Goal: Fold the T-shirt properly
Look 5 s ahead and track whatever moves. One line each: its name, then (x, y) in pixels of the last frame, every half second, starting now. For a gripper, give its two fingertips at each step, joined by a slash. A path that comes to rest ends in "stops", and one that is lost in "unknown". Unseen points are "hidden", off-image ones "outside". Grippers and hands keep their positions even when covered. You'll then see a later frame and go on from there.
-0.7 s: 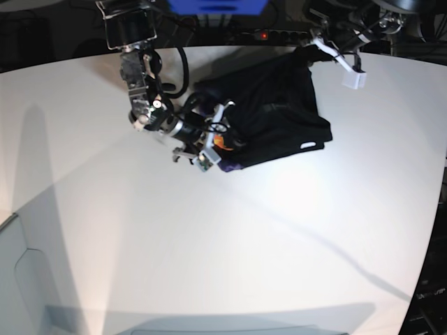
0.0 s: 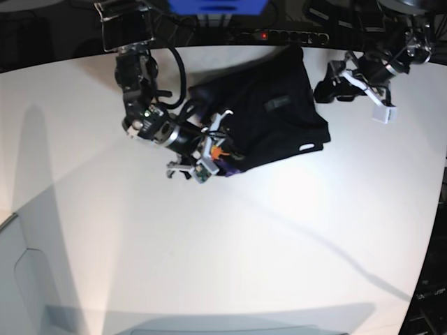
black T-shirt with sun print: (263, 112) (263, 112) (263, 112) (265, 116) (271, 123) (275, 127) (275, 127) (274, 127) (270, 129) (244, 135) (199, 146)
robot's left gripper: (338, 98)/(318, 98) (333, 131)/(316, 135) (333, 128)/(315, 134) (326, 145)/(325, 145) (331, 175)/(330, 175) (340, 181)/(324, 190) (347, 140)/(317, 150) (325, 139)/(296, 147) (314, 143)/(289, 148) (283, 156)/(278, 156) (204, 180)/(201, 174)
robot's right gripper: (239, 155)/(224, 170) (227, 167)/(211, 181) (219, 171)/(202, 184) (218, 171)/(201, 184) (219, 171)/(202, 184) (218, 166)/(201, 180) (218, 167)/(200, 180) (187, 178)/(169, 188) (152, 194)/(132, 202) (102, 193)/(82, 196) (56, 174)/(37, 173)

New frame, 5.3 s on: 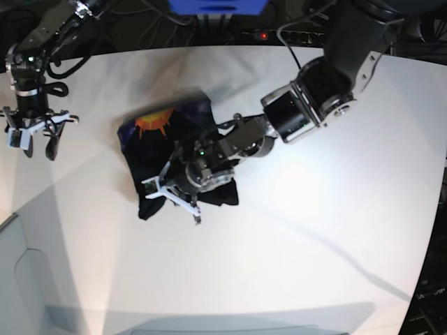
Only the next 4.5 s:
black T-shirt with sun print: (177, 154) (173, 152) (173, 152) (173, 152) (166, 138) (164, 137) stops
robot's left gripper: (175, 189)/(173, 183) (161, 210)/(160, 182) (284, 281)/(259, 262) (379, 169)/(353, 163) (382, 130)/(355, 126) (365, 87)/(338, 83) (349, 47)/(340, 45) (303, 12)/(295, 10) outside (290, 1)/(283, 2)
robot's right gripper: (53, 159)/(33, 157) (61, 149)/(41, 146) (88, 157)/(67, 157) (139, 149)/(120, 152) (138, 120)/(120, 123) (113, 135)/(92, 138) (93, 77)/(81, 78) (100, 27)/(99, 27) (114, 14)/(114, 14) outside

